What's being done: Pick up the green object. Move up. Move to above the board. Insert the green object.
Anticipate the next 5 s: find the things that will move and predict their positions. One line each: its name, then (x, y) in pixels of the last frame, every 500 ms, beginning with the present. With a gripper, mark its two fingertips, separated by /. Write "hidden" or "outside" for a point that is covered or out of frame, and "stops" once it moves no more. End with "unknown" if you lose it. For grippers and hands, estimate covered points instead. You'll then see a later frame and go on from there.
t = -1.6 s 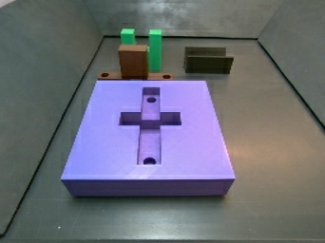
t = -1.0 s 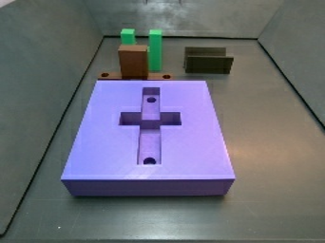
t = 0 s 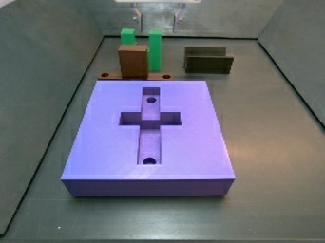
green U-shaped block: (142, 51) (142, 51) (142, 50) (143, 50) (144, 48) (144, 47) (145, 36) (142, 0) hidden hidden (125, 0)
gripper: (174, 30)/(142, 30) (172, 40)/(141, 40) (172, 41)/(141, 41) (164, 40)/(150, 40) (164, 38)/(151, 38) (164, 38)/(151, 38) (166, 28)/(152, 28) outside outside outside outside

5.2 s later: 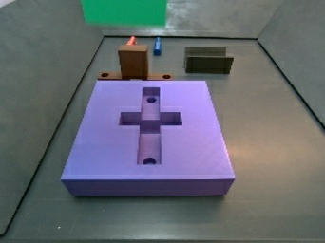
green U-shaped block: (123, 0) (127, 24) (146, 41) (165, 57) (178, 65) (169, 83) (159, 93) (148, 93) (145, 94) (146, 96) (147, 102)
gripper: outside (172, 0)/outside (197, 28)/(167, 29) (208, 36)/(179, 37) (221, 45)/(192, 46) (207, 69)/(181, 69) (197, 79)/(172, 79) (183, 77)/(158, 78) (182, 79)/(156, 81) (182, 81)/(157, 82) (181, 84)/(157, 85)

